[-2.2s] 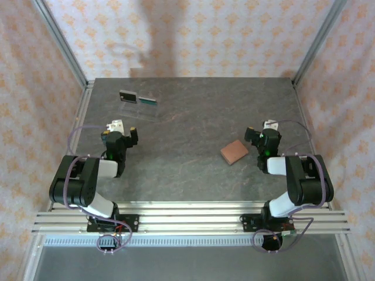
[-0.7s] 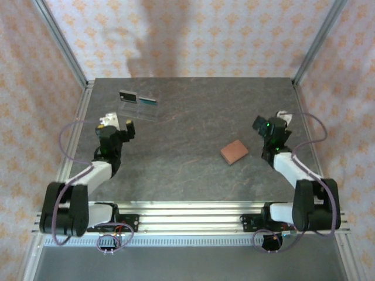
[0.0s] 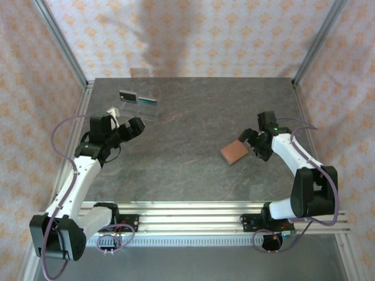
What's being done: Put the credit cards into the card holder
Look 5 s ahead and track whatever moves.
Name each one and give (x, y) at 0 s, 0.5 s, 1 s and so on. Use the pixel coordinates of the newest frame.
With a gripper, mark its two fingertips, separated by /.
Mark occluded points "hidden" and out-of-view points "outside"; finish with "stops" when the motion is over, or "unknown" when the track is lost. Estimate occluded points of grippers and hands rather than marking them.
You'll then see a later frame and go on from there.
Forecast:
brown leather card holder: (234, 152) (234, 152) (235, 153) (231, 155) (203, 164) (185, 166) (181, 161) (179, 162) (171, 163) stops
robot's left gripper: (125, 132)/(141, 123) (140, 134)/(158, 128) (150, 140)/(167, 134) (153, 145)/(169, 138) (152, 144)/(168, 138) (167, 149)/(176, 142) (168, 153)/(175, 148) (175, 149)/(175, 149) (167, 150)/(167, 149) (159, 151)/(159, 151) (155, 155)/(159, 147)
robot's right gripper: (243, 141)/(259, 154) (226, 143)/(244, 152) (225, 149)/(242, 160) (226, 152)/(240, 160) (187, 168)/(200, 169) (177, 172)/(189, 170) (175, 166)/(186, 163) (174, 165)/(186, 160) (174, 166)/(191, 159) (160, 173)/(174, 168) (168, 168)/(169, 168)

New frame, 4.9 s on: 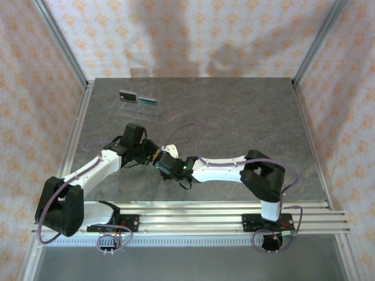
brown leather card holder: (166, 164) (180, 167) (183, 169) stops
clear acrylic stand with cards: (139, 107) (139, 107) (139, 107) (139, 107) (139, 107) (139, 107) (139, 107) (142, 107) (152, 110) (167, 115) (179, 119)
robot's left gripper: (157, 154)/(158, 151) (150, 152)/(160, 140) (150, 155)/(162, 146) (145, 129)/(158, 123) (153, 105)/(163, 105) (153, 109)/(162, 110) (154, 107)/(162, 107) (156, 107)/(163, 107) (162, 108)/(167, 108) (187, 117)/(193, 117) (197, 111)/(205, 111)
robot's right gripper: (166, 168)/(169, 168) (180, 171)/(182, 171) (184, 173)/(193, 175) (188, 158)/(200, 159) (204, 143)/(217, 143) (217, 146)/(230, 146) (219, 147)/(232, 147) (220, 148)/(233, 149) (221, 149)/(233, 151) (224, 149)/(236, 152) (219, 142)/(232, 147)

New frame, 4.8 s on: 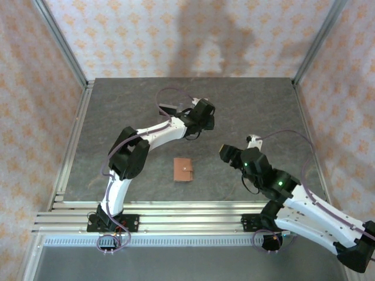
clear acrylic stand with cards: (179, 119) (179, 119) (179, 119) (183, 120) (191, 123) (199, 126) stops
robot's left gripper: (203, 120)/(210, 120) (163, 96)/(174, 94) (131, 130)/(146, 126) (133, 136)/(148, 131) (140, 137)/(156, 132) (148, 148)/(162, 143) (159, 159)/(172, 156) (158, 163)/(171, 159) (168, 171)/(175, 168) (173, 171)/(179, 168) (178, 167)/(179, 166)
robot's right gripper: (224, 147)/(238, 151) (202, 131)/(212, 135) (195, 124)/(204, 126) (198, 122)/(206, 123) (214, 126)/(223, 128) (215, 128)/(227, 129) (216, 119)/(229, 118) (214, 112)/(228, 111) (198, 152)/(205, 153) (193, 166)/(199, 168) (191, 166)/(197, 168)

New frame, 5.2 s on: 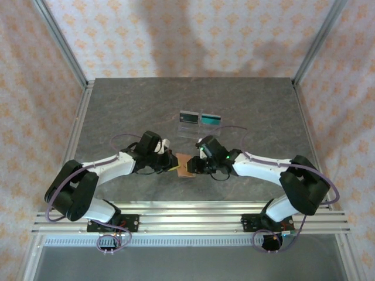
brown leather card holder: (185, 166) (186, 165) (186, 164) (192, 169) (192, 170) (191, 170) (198, 171) (200, 172) (200, 172) (199, 171) (196, 171)
robot's left gripper: (179, 166)/(179, 165) (181, 165)/(181, 164) (181, 164)/(181, 164) (177, 171)/(185, 166) (177, 168)/(188, 162) (176, 168)/(183, 164) (168, 169)/(174, 168) (167, 170)/(174, 169) (167, 170)/(176, 167) (165, 170)/(178, 166) (161, 166)/(173, 159)
robot's right gripper: (189, 168)/(194, 168) (185, 164)/(190, 163) (196, 161)/(196, 161) (205, 160)/(205, 160) (197, 158)/(197, 158) (196, 160)/(196, 160) (207, 164)/(211, 164) (204, 158)/(214, 157) (202, 173)/(214, 176) (192, 171)/(203, 174) (182, 164)/(188, 167)

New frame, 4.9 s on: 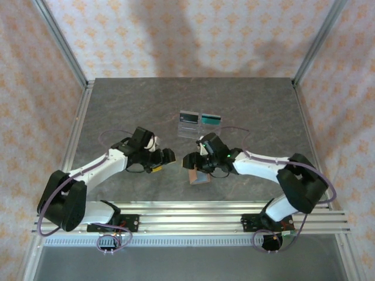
brown leather card holder: (198, 171) (189, 172) (186, 172) (185, 173) (184, 176) (187, 177) (191, 176) stops
robot's left gripper: (162, 167)/(175, 161) (166, 165)/(176, 158) (168, 165)/(178, 158) (169, 165)/(177, 160) (169, 169)/(170, 168) (172, 170)/(172, 170) (174, 168)/(178, 166) (175, 165)/(178, 164) (175, 165)/(179, 164) (180, 154)/(183, 152) (180, 173)/(181, 172)
robot's right gripper: (183, 165)/(192, 167) (175, 169)/(182, 171) (176, 167)/(182, 168) (176, 172)/(176, 172) (177, 174)/(181, 174) (190, 174)/(196, 174) (201, 178)/(206, 178) (198, 175)/(209, 174) (188, 177)/(205, 173) stops

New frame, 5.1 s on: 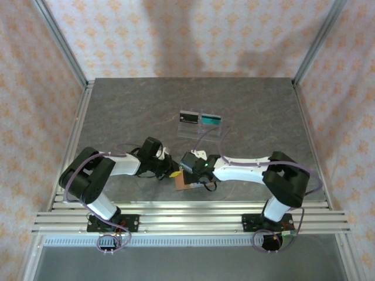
robot's right gripper: (189, 177)/(207, 175) (201, 126)/(218, 127) (208, 106)/(220, 104) (210, 113)/(217, 112) (212, 113)/(215, 113) (213, 116)/(214, 115) (212, 122)/(216, 122) (213, 123)/(215, 123) (219, 125)/(223, 126) (219, 115)/(228, 115) (204, 109)/(223, 106)

